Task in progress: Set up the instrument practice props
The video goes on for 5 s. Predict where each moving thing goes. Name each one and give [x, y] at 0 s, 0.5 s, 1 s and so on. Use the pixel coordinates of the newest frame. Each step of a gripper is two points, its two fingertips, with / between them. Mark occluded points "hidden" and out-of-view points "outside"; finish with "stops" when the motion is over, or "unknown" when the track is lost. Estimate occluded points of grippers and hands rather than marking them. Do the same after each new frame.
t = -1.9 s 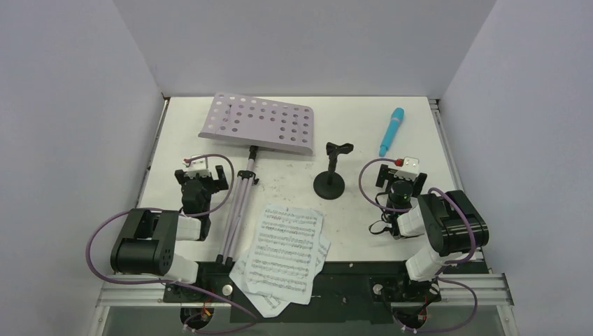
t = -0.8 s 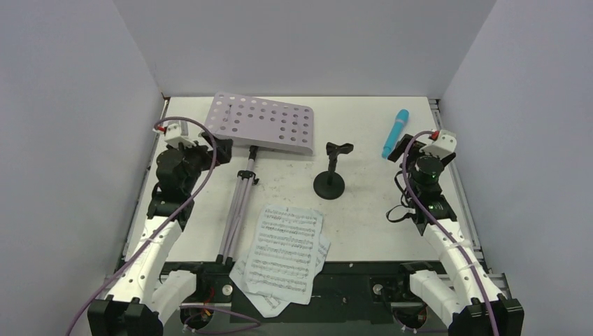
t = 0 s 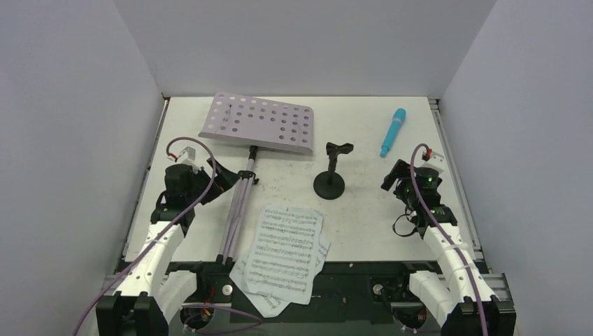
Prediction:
black microphone stand: [331, 174] [331, 174] [331, 174] [331, 174] [331, 174] [331, 174] [331, 174] [331, 174] [331, 174] [334, 174] [358, 173]
robot's left gripper: [220, 188]/[238, 176] [220, 189]/[239, 177] [221, 177]/[243, 168] [222, 187]/[247, 180] [225, 207]/[251, 201] [230, 211]/[254, 206] [234, 212]/[255, 209] [228, 214]/[251, 210] stops
robot's right gripper: [387, 178]/[411, 189] [384, 180]/[408, 192] [373, 172]/[395, 183] [373, 180]/[395, 189] [368, 181]/[388, 191] [358, 183]/[377, 190] [332, 177]/[347, 180] [329, 151]/[339, 159] [341, 138]/[347, 150] [337, 140]/[338, 145] [351, 138]/[352, 143]

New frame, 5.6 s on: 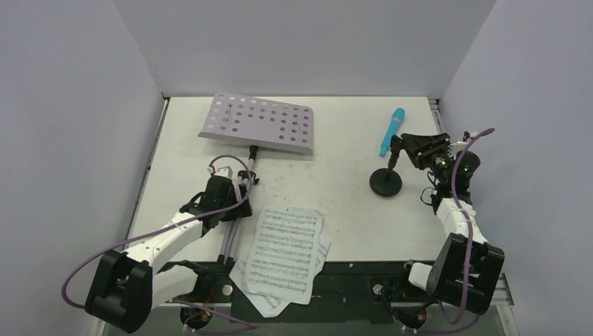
black microphone stand: [389, 171] [400, 175] [410, 178] stops
robot's left gripper: [227, 214]/[250, 209] [227, 214]/[250, 209] [227, 214]/[250, 209] [227, 214]/[250, 209] [227, 214]/[250, 209] [228, 209]/[252, 204] [224, 204]/[250, 198] [232, 208]/[249, 205] [239, 208]/[250, 206] stops
robot's right gripper: [403, 135]/[404, 142] [426, 142]/[425, 149] [426, 140]/[428, 158] [433, 126]/[444, 145] [379, 119]/[400, 129] [315, 172]/[335, 172] [308, 186]/[327, 188] [315, 163]/[330, 169] [309, 145]/[319, 156] [303, 133]/[310, 145] [295, 141]/[296, 146]

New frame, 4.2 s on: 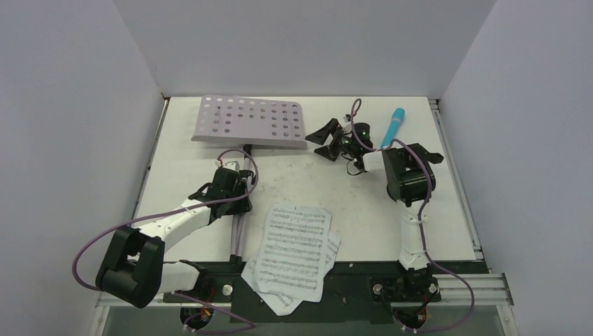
lilac perforated music stand: [248, 149] [248, 150] [247, 151] [247, 151] [246, 150] [244, 140] [243, 124] [241, 110] [235, 93] [227, 90] [227, 98]
robot's left gripper: [239, 208]/[249, 206] [237, 211]/[248, 210] [237, 212]/[248, 210] [237, 212]/[247, 211] [236, 213]/[246, 212] [234, 211]/[245, 209] [234, 206]/[244, 205] [238, 205]/[248, 206] [239, 178]/[249, 179] [245, 157]/[255, 161] [251, 158]/[261, 163]
robot's right gripper: [306, 139]/[315, 150] [298, 137]/[302, 145] [292, 141]/[293, 145] [289, 141]/[289, 143] [288, 139]/[288, 140] [283, 126]/[283, 128] [279, 114]/[280, 115] [280, 116]/[282, 116] [283, 94]/[285, 93] [285, 116]/[287, 113] [296, 133]/[298, 130]

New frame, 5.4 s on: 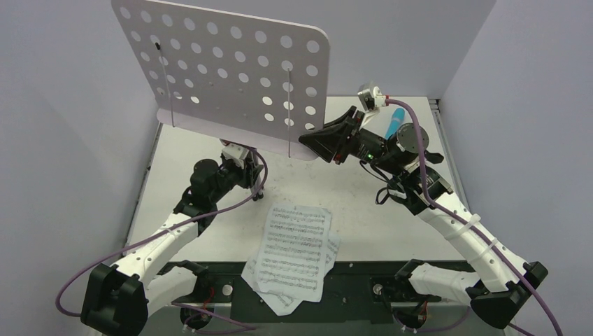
lilac perforated music stand: [233, 97] [234, 101] [234, 104] [243, 101] [248, 99] [250, 100] [249, 102] [246, 103] [243, 101] [241, 100] [252, 96]
robot's left gripper: [252, 158]/[262, 164] [255, 159]/[264, 165] [260, 162]/[268, 168] [261, 162]/[269, 169] [265, 163]/[272, 170] [268, 166]/[275, 173] [269, 167]/[276, 175] [268, 169]/[275, 176] [268, 169]/[275, 177] [268, 171]/[275, 178] [246, 144]/[270, 163]
robot's right gripper: [300, 136]/[303, 131] [297, 141]/[307, 128] [309, 155]/[325, 133] [326, 165]/[343, 137] [317, 195]/[333, 169] [294, 170]/[304, 150] [276, 142]/[277, 115] [256, 149]/[252, 126] [246, 146]/[243, 135] [244, 143]/[243, 136] [249, 137]/[248, 131]

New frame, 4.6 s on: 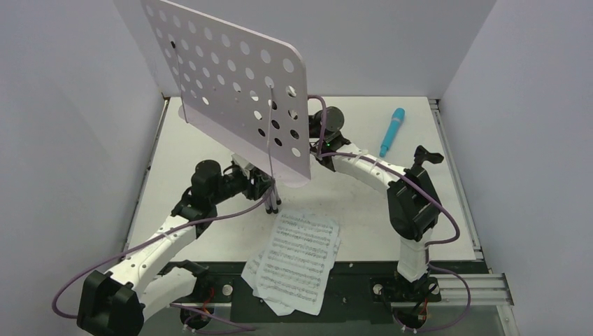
lilac perforated music stand: [239, 100] [256, 94] [266, 91] [267, 94] [266, 98] [264, 98] [261, 96] [260, 93] [263, 90] stops
robot's left gripper: [265, 169]/[274, 179] [245, 142]/[268, 161] [249, 154]/[267, 168] [256, 158]/[272, 171] [269, 166]/[271, 169] [266, 166]/[268, 168] [264, 162]/[267, 164] [263, 157]/[265, 159] [260, 154]/[263, 156] [259, 150]/[261, 152] [259, 149]/[262, 151]
robot's right gripper: [244, 143]/[242, 136] [252, 133]/[252, 127] [259, 124]/[260, 118] [258, 130]/[258, 124] [260, 135]/[259, 129] [259, 136]/[258, 130] [256, 131]/[256, 125] [256, 125]/[256, 118] [255, 120]/[256, 114] [255, 115]/[255, 109] [256, 114]/[257, 108]

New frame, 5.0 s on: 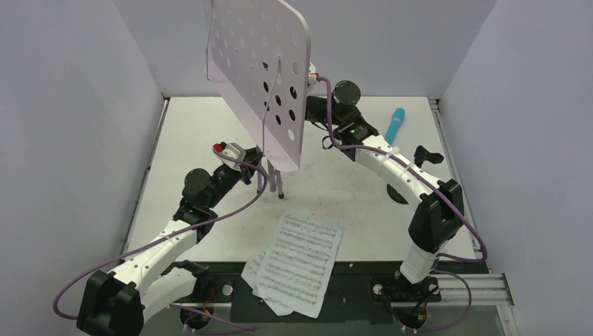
lilac perforated music stand: [263, 87] [263, 90] [263, 92] [281, 87] [308, 89] [322, 92] [333, 95] [328, 95] [322, 94] [316, 94] [316, 94]
robot's left gripper: [259, 149]/[262, 151] [258, 149]/[260, 151] [260, 154]/[262, 156] [270, 158]/[273, 160] [274, 157]/[277, 159] [282, 161]/[286, 163] [284, 163]/[288, 165] [280, 164]/[283, 165] [264, 165]/[285, 174] [266, 164]/[288, 175] [272, 170]/[288, 181]
robot's right gripper: [256, 114]/[257, 108] [257, 105]/[259, 98] [259, 99]/[260, 93] [275, 98]/[277, 92] [292, 97]/[294, 91] [311, 105]/[312, 99] [313, 107]/[313, 101] [313, 110]/[315, 98] [312, 137]/[326, 118] [317, 179]/[335, 167] [325, 192]/[345, 182]

